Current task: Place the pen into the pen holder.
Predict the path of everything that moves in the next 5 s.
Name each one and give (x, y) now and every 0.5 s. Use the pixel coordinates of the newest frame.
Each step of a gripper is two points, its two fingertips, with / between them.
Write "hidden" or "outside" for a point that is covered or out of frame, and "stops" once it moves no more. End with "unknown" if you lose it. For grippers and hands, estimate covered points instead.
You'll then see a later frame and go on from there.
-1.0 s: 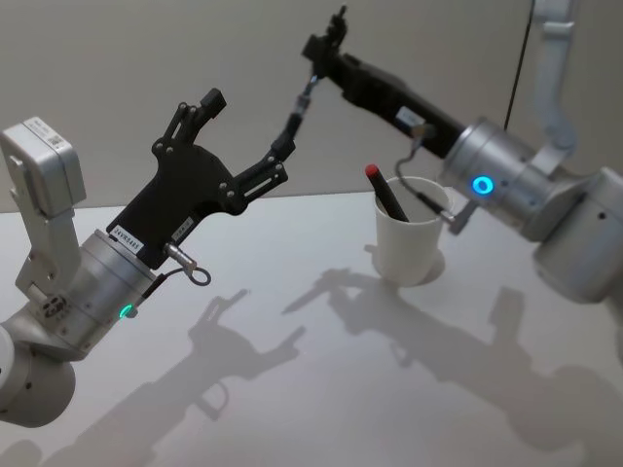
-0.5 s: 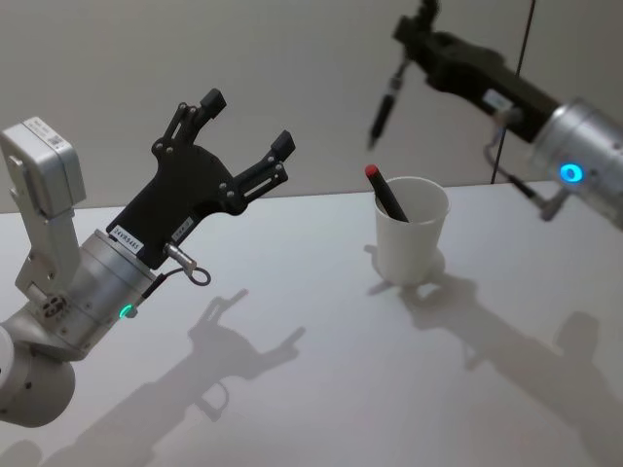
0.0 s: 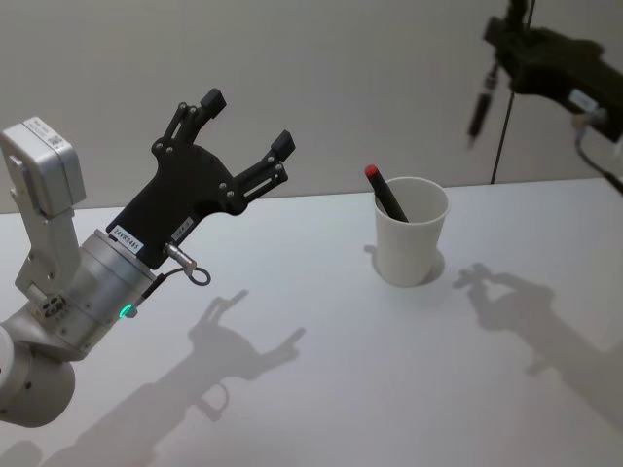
black pen: (495, 68) (507, 70) (437, 78) (388, 94) (384, 93) (410, 93) (436, 102) (425, 119) (414, 129) (409, 145) (413, 179)
robot's right gripper: (496, 23)/(506, 21) (512, 27)/(522, 24) (429, 37)/(438, 35) (380, 60)/(388, 59) (374, 56)/(382, 53) (394, 52)/(403, 49) (434, 67)/(443, 65) (419, 85)/(427, 83) (406, 94)/(414, 91) (401, 110)/(410, 108) (397, 123)/(409, 119)

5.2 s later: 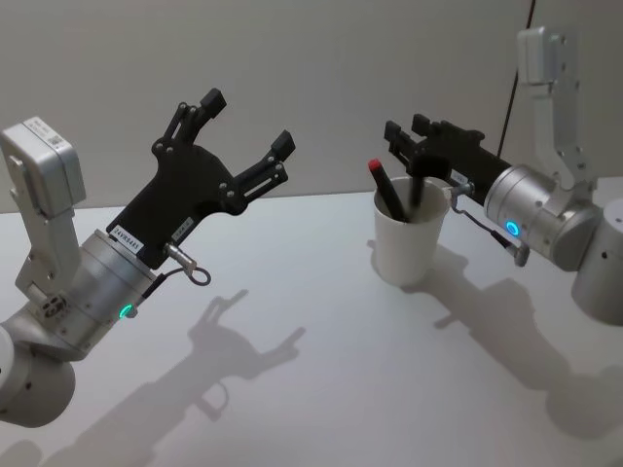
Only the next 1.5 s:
black pen: (416, 197) (419, 208) (422, 216) (422, 216)
robot's left gripper: (224, 98)/(290, 138) (224, 98)/(290, 138) (225, 98)/(290, 138) (235, 113)/(300, 151)
robot's right gripper: (391, 125)/(412, 119) (377, 130)/(424, 117) (409, 113)/(470, 93) (422, 125)/(483, 105)

